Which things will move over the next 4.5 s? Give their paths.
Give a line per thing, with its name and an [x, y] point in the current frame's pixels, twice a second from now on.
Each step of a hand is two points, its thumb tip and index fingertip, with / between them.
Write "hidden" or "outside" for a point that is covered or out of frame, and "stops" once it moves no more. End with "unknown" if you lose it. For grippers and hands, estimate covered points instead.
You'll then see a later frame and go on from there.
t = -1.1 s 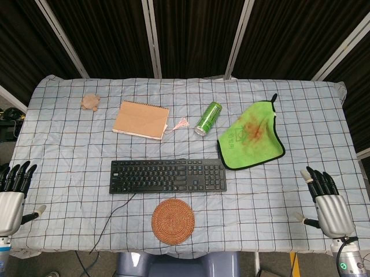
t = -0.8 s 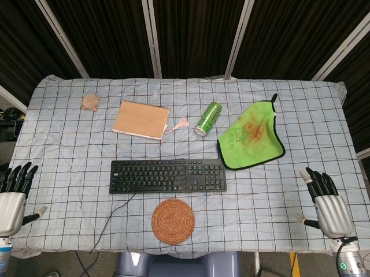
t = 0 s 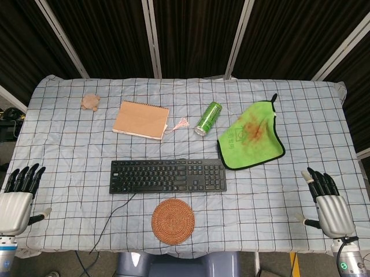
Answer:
left robot hand: [50, 209]/[45, 167] [68, 192]/[73, 162] [88, 184]/[99, 165] [101, 185]/[112, 168] [106, 185]/[116, 169] [108, 185]/[118, 170] [110, 186]/[120, 170] [111, 186]/[120, 170] [104, 177]/[113, 157] [94, 168]/[102, 141]

